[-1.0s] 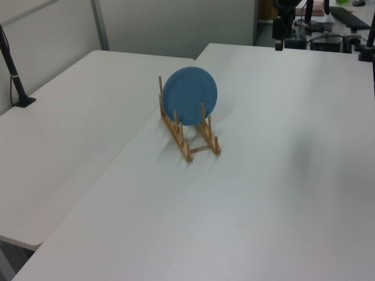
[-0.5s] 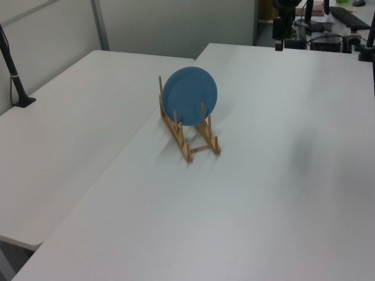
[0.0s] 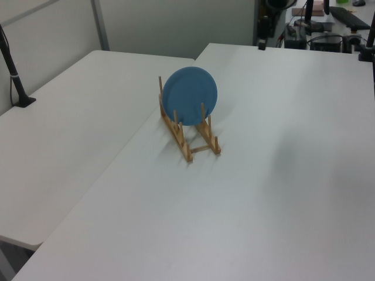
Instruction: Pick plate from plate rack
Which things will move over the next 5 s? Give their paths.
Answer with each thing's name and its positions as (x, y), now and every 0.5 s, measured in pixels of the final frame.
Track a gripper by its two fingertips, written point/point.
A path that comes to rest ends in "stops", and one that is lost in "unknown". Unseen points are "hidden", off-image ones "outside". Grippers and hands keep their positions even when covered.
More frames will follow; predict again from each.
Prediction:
blue plate: (190, 96) (190, 96) (190, 96) (189, 95) (184, 87) (186, 72) (218, 78) (271, 104) (298, 124) (302, 132) (303, 134)
wooden plate rack: (189, 121) (189, 121) (189, 121) (188, 121) (182, 123) stops
gripper: (267, 38)/(259, 50) (224, 50)/(214, 63) (208, 65)/(201, 75) (204, 68)/(199, 75) (202, 68)/(201, 70) (205, 40)/(204, 41) (230, 60)/(230, 61) (267, 84)/(268, 84) (286, 114)/(287, 114) (282, 114)/(287, 116) (270, 73)/(276, 84)

